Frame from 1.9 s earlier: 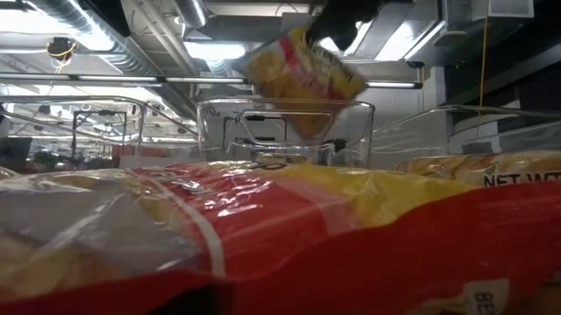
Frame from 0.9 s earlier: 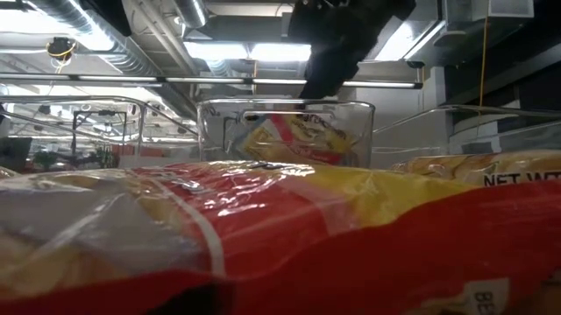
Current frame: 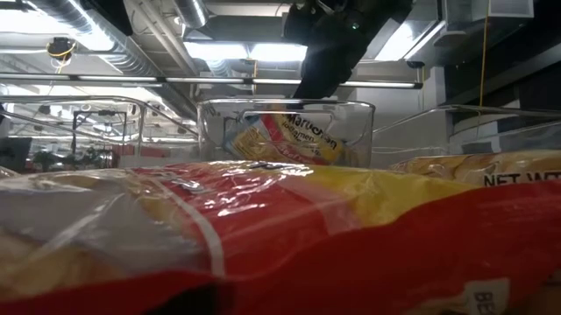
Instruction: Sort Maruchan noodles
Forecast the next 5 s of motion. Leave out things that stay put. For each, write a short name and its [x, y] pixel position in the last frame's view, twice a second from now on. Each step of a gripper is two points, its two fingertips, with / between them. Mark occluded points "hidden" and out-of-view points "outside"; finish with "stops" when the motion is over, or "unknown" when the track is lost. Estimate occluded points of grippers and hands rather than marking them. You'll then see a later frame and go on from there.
red and yellow beef ramen packet: hidden hidden hidden hidden hidden hidden hidden hidden hidden [325, 92] [296, 63]
robot's right gripper: [287, 108]/[287, 108] [284, 115]/[284, 116] [274, 106]/[276, 107] [372, 70]/[375, 66] [422, 154]/[428, 153] [402, 165]/[414, 166] [401, 169]/[412, 169] [401, 175]/[407, 175] [377, 147]/[377, 147] [327, 59]/[327, 59] [295, 25]/[295, 25]

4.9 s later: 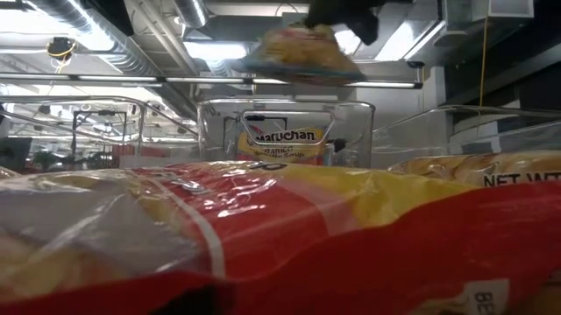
red and yellow beef ramen packet: [300, 57] [280, 88] [282, 101] [282, 144] [281, 152] stops
robot's right gripper: [305, 22]/[305, 22] [287, 49]/[287, 49] [287, 55]/[287, 55] [280, 94]/[281, 97] [296, 47]/[300, 49] [424, 109]/[430, 107] [422, 159]/[428, 159] [420, 181]/[437, 182] [417, 188]/[420, 189] [392, 175]/[392, 175] [335, 116]/[335, 116]

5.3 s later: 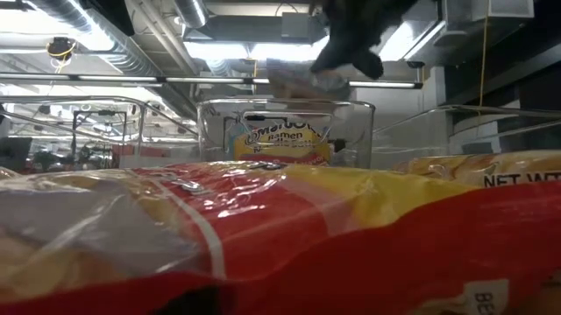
red and yellow beef ramen packet: [307, 85] [288, 73] [282, 82] [291, 90] [295, 116] [290, 133] [287, 136] [284, 132] [284, 132] [282, 139] [282, 139]
robot's right gripper: [312, 69]/[312, 69] [300, 52]/[300, 52] [280, 48]/[280, 48] [303, 55]/[303, 55] [305, 80]/[305, 80] [301, 112]/[302, 112] [281, 73]/[293, 80] [267, 56]/[278, 61] [266, 66]/[277, 75] [269, 104]/[280, 111] [291, 37]/[300, 42]

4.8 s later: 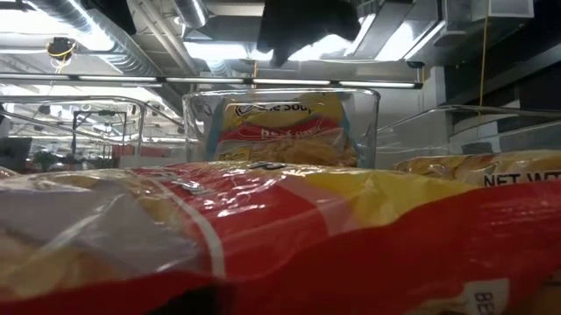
yellow ramen packet: hidden hidden hidden hidden hidden hidden [514, 110] [474, 71] hidden hidden hidden
robot's left gripper: [134, 33]/[134, 33] [134, 33]/[134, 33] [133, 65]/[133, 65] [139, 69]/[139, 69] stops
robot's right gripper: [263, 47]/[274, 59] [338, 20]/[343, 24] [549, 75]/[553, 76] outside outside outside [531, 59]/[531, 59] [438, 54]/[438, 54] [401, 82]/[402, 83] [411, 141]/[407, 141] [404, 170]/[400, 165]

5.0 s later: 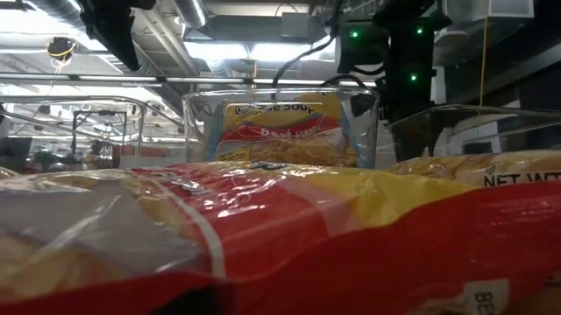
yellow ramen packet: hidden hidden hidden hidden hidden hidden [417, 151] [409, 155] [395, 161] [393, 165] [393, 165]
clear plastic bin: [475, 154] [475, 154] [475, 154] [475, 154] [475, 154] [474, 154] [470, 155] [464, 156] [456, 157] stops
robot's right gripper: [404, 170]/[400, 165] [408, 182]/[405, 178] [407, 176]/[407, 176] [412, 174]/[411, 173] [401, 183]/[401, 182] [408, 178]/[408, 177] [401, 141]/[401, 141] [387, 123]/[387, 123] [378, 128]/[378, 128] [393, 144]/[394, 142] [427, 103]/[428, 105]

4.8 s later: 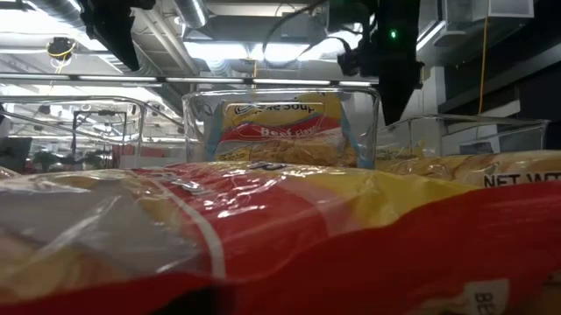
yellow ramen packet: hidden hidden hidden hidden hidden hidden hidden [542, 89] [447, 22] [430, 70] [421, 116]
robot's right gripper: [388, 127]/[390, 126] outside outside outside outside outside outside outside outside [417, 37]/[417, 37] [409, 88]/[409, 88]

